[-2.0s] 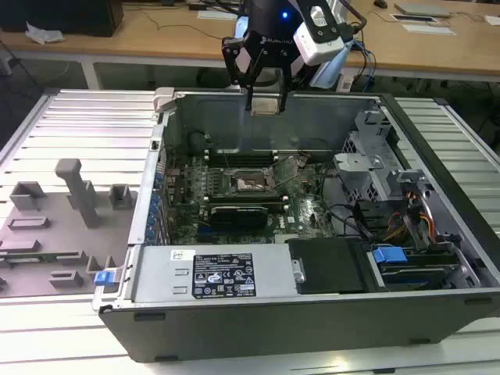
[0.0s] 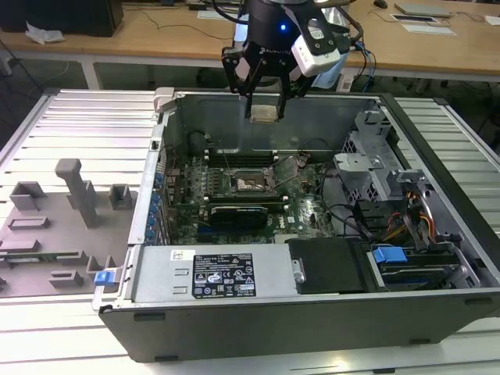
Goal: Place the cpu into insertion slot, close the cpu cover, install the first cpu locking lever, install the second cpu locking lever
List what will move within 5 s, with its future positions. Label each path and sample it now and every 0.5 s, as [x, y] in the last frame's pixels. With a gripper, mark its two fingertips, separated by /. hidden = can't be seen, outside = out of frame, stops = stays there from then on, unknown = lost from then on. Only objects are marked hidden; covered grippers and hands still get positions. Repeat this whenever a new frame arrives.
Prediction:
silver square CPU: [264, 114] [264, 116] [263, 117] [263, 119] [263, 122] [262, 126] [262, 130] [261, 133] stops
gripper: [277, 118]/[250, 116] [277, 120]/[250, 118] [276, 121]/[249, 120] [276, 123]/[249, 122] [275, 127]/[249, 126] [275, 130]/[248, 129] [274, 133]/[248, 132] [273, 137]/[248, 136] stops

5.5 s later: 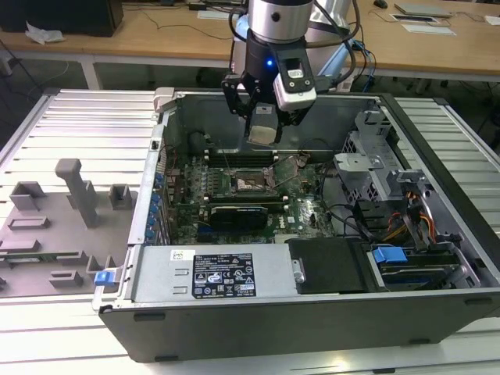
gripper: [275, 141]/[250, 136] [276, 141]/[251, 135] [276, 142]/[251, 135] [276, 143]/[252, 135] [276, 143]/[253, 135] [277, 145]/[254, 135] [277, 146]/[256, 135] [277, 147]/[257, 135] [277, 149]/[258, 136] stops

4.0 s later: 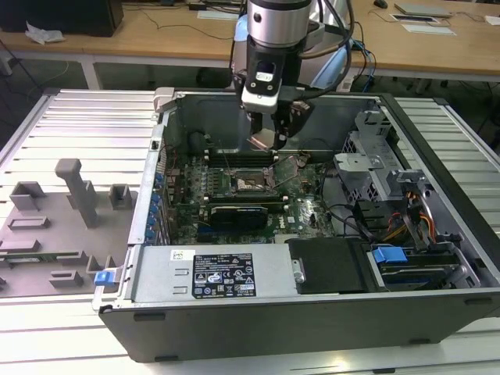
silver square CPU: [264, 140] [264, 141] [265, 142] [265, 144] [264, 146] [264, 147] [263, 150] [261, 155] [259, 160] [258, 163] [258, 165]
gripper: [277, 149]/[258, 136] [277, 150]/[259, 137] [276, 152]/[261, 138] [276, 154]/[262, 139] [275, 156]/[264, 140] [274, 158]/[265, 141] [270, 162]/[262, 145] [268, 168]/[261, 151] [265, 172]/[259, 155] [264, 176]/[258, 159] [263, 177]/[258, 160]

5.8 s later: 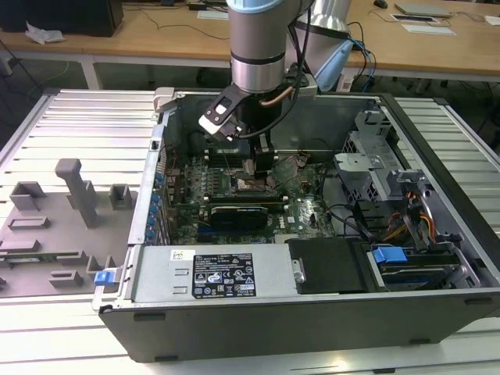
silver square CPU: [255, 167] [254, 169] [253, 171] [252, 173] [251, 175] [250, 177] stops
gripper: [260, 178]/[256, 162] [256, 180]/[252, 164] [255, 182]/[251, 166] [253, 183]/[250, 168] [252, 186]/[250, 170] [251, 188]/[249, 173] stops

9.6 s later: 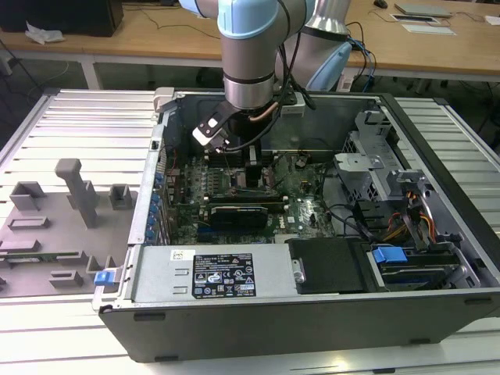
gripper: [252, 186]/[250, 173] [252, 183]/[251, 178] [251, 180]/[251, 180] [251, 181]/[251, 180] [251, 181]/[251, 181] [251, 181]/[251, 181] [252, 178]/[252, 178] [253, 169]/[253, 169] [253, 164]/[253, 163] stops

